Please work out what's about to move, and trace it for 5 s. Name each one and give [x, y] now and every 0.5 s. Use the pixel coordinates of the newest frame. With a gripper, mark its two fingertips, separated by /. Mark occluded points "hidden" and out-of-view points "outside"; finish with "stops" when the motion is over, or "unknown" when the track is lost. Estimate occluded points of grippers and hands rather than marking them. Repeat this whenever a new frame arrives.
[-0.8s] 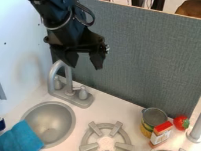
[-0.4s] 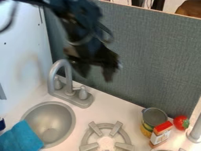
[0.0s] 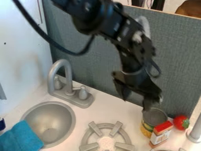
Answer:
orange and white box with red top: [161, 135] [161, 135] [160, 135] [159, 134] [155, 127] [157, 118] [123, 86] [95, 88] [75, 87] [70, 85] [78, 96]
yellow and green corn can: [154, 123] [154, 123] [154, 123] [153, 123] [149, 119] [147, 117] stops
black robot gripper: [125, 101]/[146, 110] [140, 118]/[159, 132] [146, 121]/[165, 135] [151, 123]/[167, 136] [150, 119]/[162, 127] [151, 112]/[160, 117] [113, 79]/[123, 83] [86, 82]/[96, 85] [67, 82]/[75, 85] [60, 80]/[69, 83] [68, 90]/[77, 94]

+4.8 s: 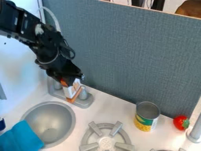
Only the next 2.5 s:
orange and white box with red top: [72, 89] [88, 107] [104, 124] [120, 142] hidden hidden
black robot gripper: [61, 83]/[70, 86] [78, 101]/[87, 105] [95, 119]/[104, 124] [112, 137]/[121, 143] outside outside

